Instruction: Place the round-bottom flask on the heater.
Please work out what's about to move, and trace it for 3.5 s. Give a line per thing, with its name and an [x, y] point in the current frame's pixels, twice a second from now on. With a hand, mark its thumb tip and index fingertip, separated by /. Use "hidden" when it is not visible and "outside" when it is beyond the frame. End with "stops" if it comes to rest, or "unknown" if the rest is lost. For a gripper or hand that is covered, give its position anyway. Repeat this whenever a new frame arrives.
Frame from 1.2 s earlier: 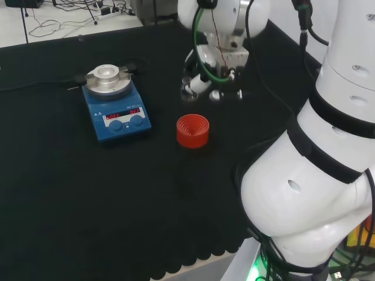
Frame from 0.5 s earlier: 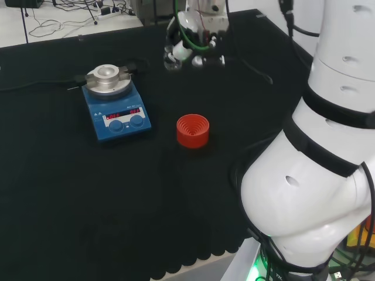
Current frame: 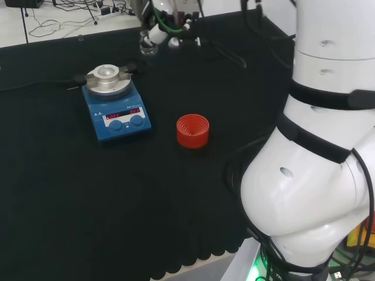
round-bottom glass flask: [148, 46] [129, 51] [112, 55] [106, 59] [105, 64] [106, 68] stops
five-fingered robot hand: [145, 39]/[145, 32] [126, 43]/[126, 37] [109, 47]/[109, 41] [103, 50]/[102, 44] [102, 55]/[101, 49] [103, 59]/[103, 53] [101, 57]/[104, 47] [98, 55]/[101, 37]

